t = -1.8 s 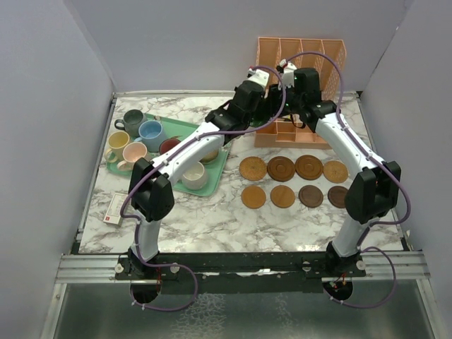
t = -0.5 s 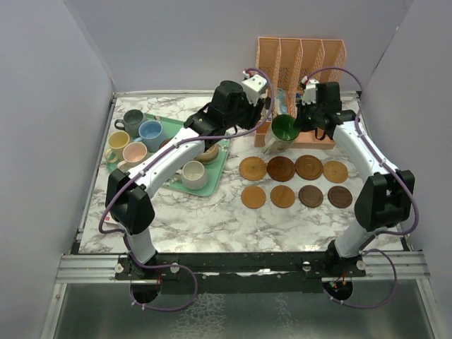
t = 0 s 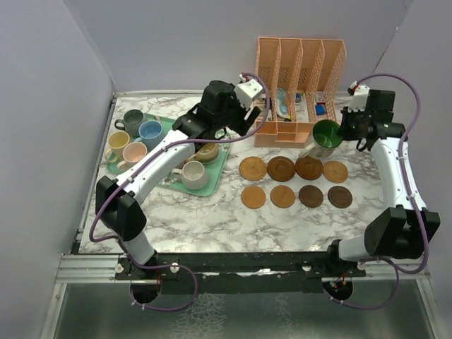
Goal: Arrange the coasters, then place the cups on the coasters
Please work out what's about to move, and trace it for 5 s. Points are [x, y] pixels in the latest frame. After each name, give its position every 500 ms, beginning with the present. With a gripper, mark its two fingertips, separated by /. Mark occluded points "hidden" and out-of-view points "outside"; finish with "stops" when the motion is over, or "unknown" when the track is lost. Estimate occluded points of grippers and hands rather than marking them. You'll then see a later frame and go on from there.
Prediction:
cream mug with green interior: [323, 138] [345, 158] stops
robot's left gripper: [238, 107]/[253, 122] [237, 114]/[252, 130] [238, 115]/[253, 132] [239, 116]/[253, 133] [239, 116]/[253, 134] stops
robot's right gripper: [338, 132]/[340, 132] [360, 150]/[361, 150] [355, 153]/[356, 153] [355, 155]/[356, 155] [355, 154]/[356, 153] [355, 153]/[356, 153] [354, 151]/[355, 151] stops

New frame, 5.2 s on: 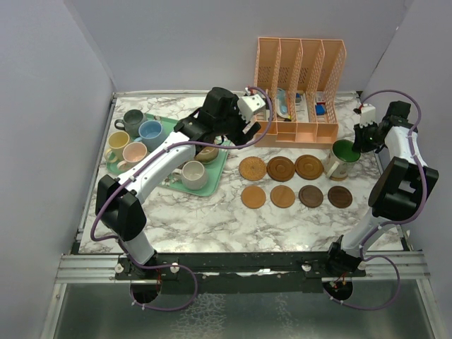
robot's left gripper: [239, 120]/[252, 137] [238, 121]/[252, 139] [238, 122]/[251, 140] [219, 114]/[236, 134] [192, 119]/[209, 136] [193, 122]/[204, 135] [195, 130]/[203, 140] [188, 123]/[197, 134] [158, 133]/[168, 142] [163, 141]/[169, 147] [165, 144]/[167, 146]
robot's right gripper: [353, 148]/[355, 148] [352, 148]/[356, 147] [352, 140]/[361, 137] [324, 129]/[335, 122] [311, 143]/[321, 136] [311, 144]/[321, 137] [309, 145]/[319, 138] stops

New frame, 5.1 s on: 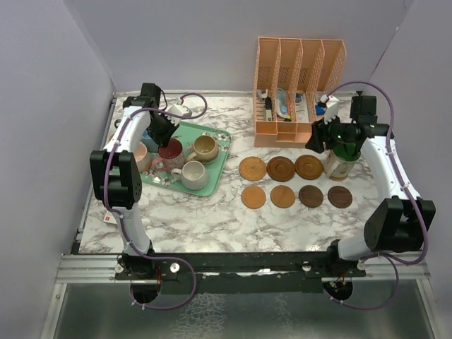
pink mug with dark red interior: [172, 155] [186, 135] [206, 112] [244, 116] hidden hidden hidden [281, 131] [300, 142] [321, 155] [334, 172]
robot's left gripper: [165, 145]/[166, 146] [159, 136]/[160, 137] [196, 98]/[197, 100] [235, 105]/[237, 106] [246, 110]/[248, 111] [256, 118]/[258, 119] [259, 117]/[261, 118] [265, 116]/[270, 118] [264, 119]/[273, 128] [241, 119]/[255, 136] [238, 127]/[252, 148]
robot's right gripper: [305, 146]/[315, 139] [291, 131]/[301, 122] [271, 106]/[282, 95] [264, 114]/[275, 104] [265, 122]/[276, 115] [273, 117]/[279, 115] [278, 120]/[279, 120] [284, 122]/[286, 121] [294, 129]/[296, 128] [333, 145]/[335, 144] [346, 168]/[348, 168]

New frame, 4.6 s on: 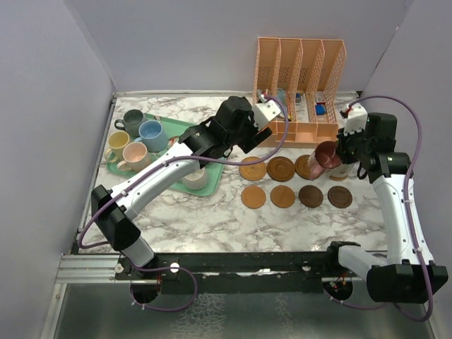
pink mug with dark red interior: [324, 159] [335, 174] [345, 186] stops
robot's left gripper: [241, 118]/[255, 137] [238, 128]/[252, 149] [237, 129]/[252, 151] [238, 129]/[253, 153] [239, 130]/[253, 153] [239, 130]/[254, 154] [240, 132]/[254, 156] stops
robot's right gripper: [337, 150]/[339, 150] [346, 170]/[348, 169] [359, 178]/[361, 178] [359, 177]/[361, 177] [358, 176]/[359, 176] [360, 178]/[361, 178] stops

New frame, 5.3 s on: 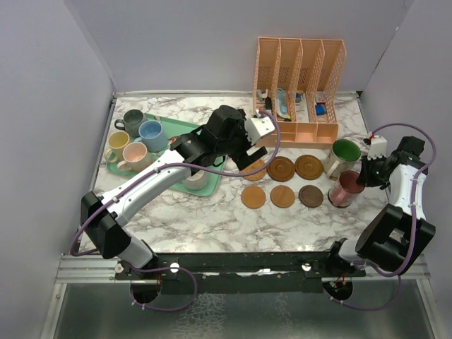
blue mug: [153, 136] [153, 136] [153, 136] [153, 136] [153, 136] [153, 136] [153, 136] [153, 136] [156, 136] [166, 138] [172, 141]
robot's left gripper: [242, 133]/[255, 157] [242, 133]/[255, 157] [239, 131]/[253, 156] [210, 119]/[228, 139] [154, 116]/[177, 126] [146, 113]/[165, 120] [139, 119]/[152, 123] [137, 130]/[147, 133] [143, 128]/[151, 129] [158, 130]/[163, 131] [160, 138]/[169, 140]
robot's right gripper: [359, 181]/[360, 180] [358, 181]/[361, 180] [357, 174]/[368, 172] [353, 151]/[371, 146] [328, 138]/[344, 131] [305, 150]/[318, 140] [305, 149]/[318, 139] [305, 150]/[317, 141] stops

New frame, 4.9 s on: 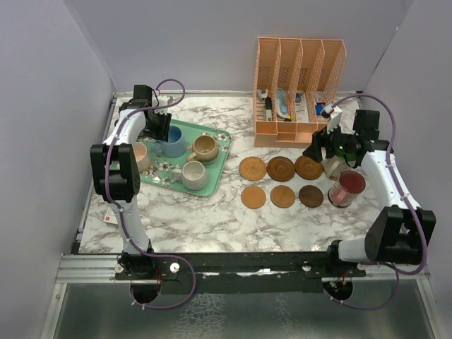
blue mug: [172, 141] [172, 141] [172, 141] [174, 141] [172, 133] [168, 117] [183, 115] [213, 112] [243, 115] [260, 120] [271, 123]
robot's left gripper: [160, 139]/[168, 140] [159, 127]/[172, 130] [164, 130]/[171, 134] [166, 131]/[167, 132] [163, 122]/[165, 123] [156, 107]/[157, 107] [171, 103]/[173, 104] [200, 98]/[202, 100] [234, 105]/[236, 106] [250, 111]/[252, 112] [258, 114]/[260, 115]
robot's right gripper: [303, 152]/[315, 143] [303, 153]/[314, 144] [303, 153]/[315, 144] [304, 152]/[315, 143] [304, 149]/[316, 139] [304, 147]/[317, 138] [303, 146]/[316, 137] [298, 131]/[310, 121] [281, 119]/[291, 108] [270, 118]/[283, 109] [276, 115]/[284, 112]

